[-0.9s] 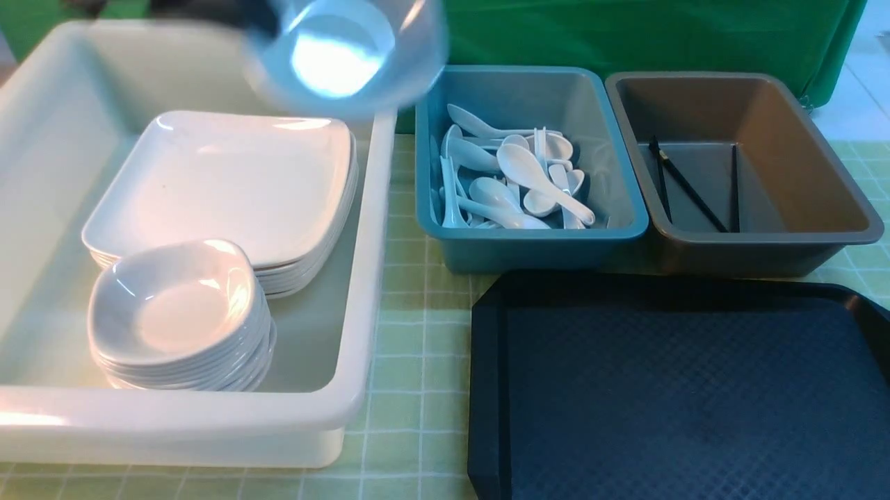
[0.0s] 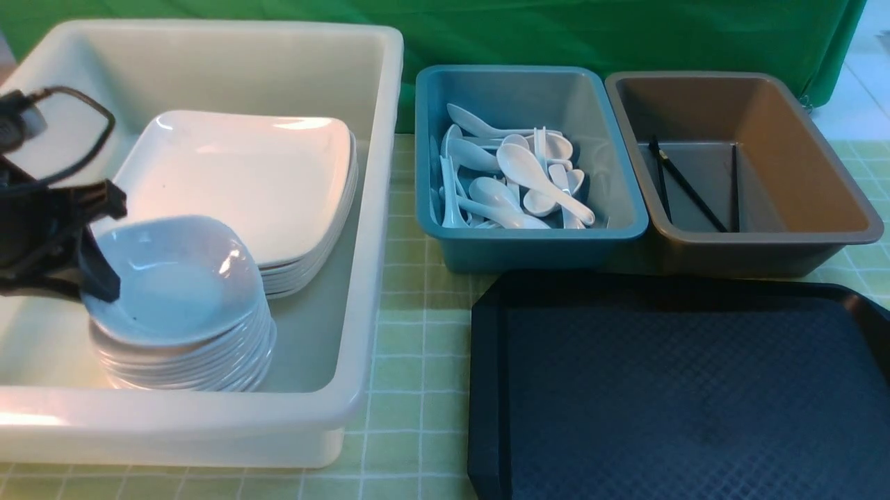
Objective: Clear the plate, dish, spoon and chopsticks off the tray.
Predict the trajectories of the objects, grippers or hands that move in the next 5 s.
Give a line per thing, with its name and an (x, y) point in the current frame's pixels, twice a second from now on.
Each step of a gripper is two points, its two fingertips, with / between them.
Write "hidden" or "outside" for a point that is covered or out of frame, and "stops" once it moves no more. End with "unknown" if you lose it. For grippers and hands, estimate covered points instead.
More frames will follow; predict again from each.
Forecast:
robot's left gripper: (105, 288)/(117, 283) (43, 245)/(107, 226) (55, 211)/(64, 209) (63, 190)/(64, 190) (61, 175)/(63, 175) (61, 175)/(62, 175) (62, 186)/(63, 186) (86, 158)/(87, 157) (73, 261)/(74, 261) outside outside

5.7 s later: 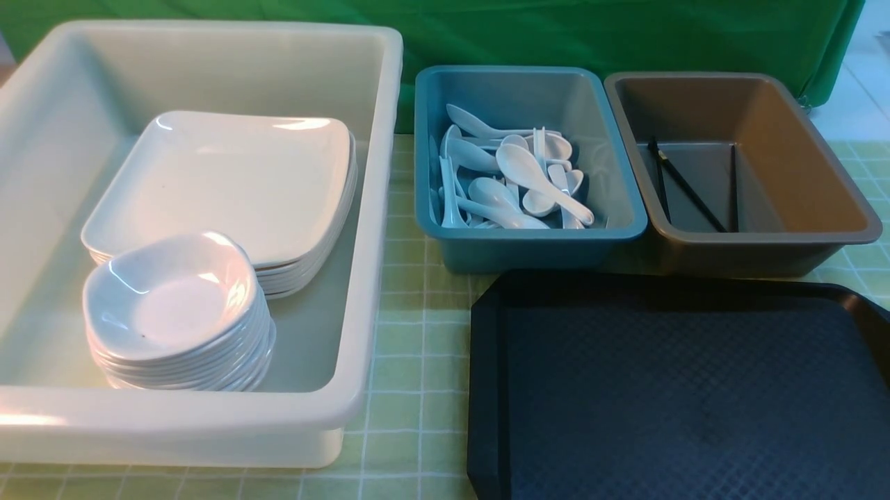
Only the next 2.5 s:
robot's left gripper: outside (27, 457)/(28, 457) (9, 458)/(10, 458) stops

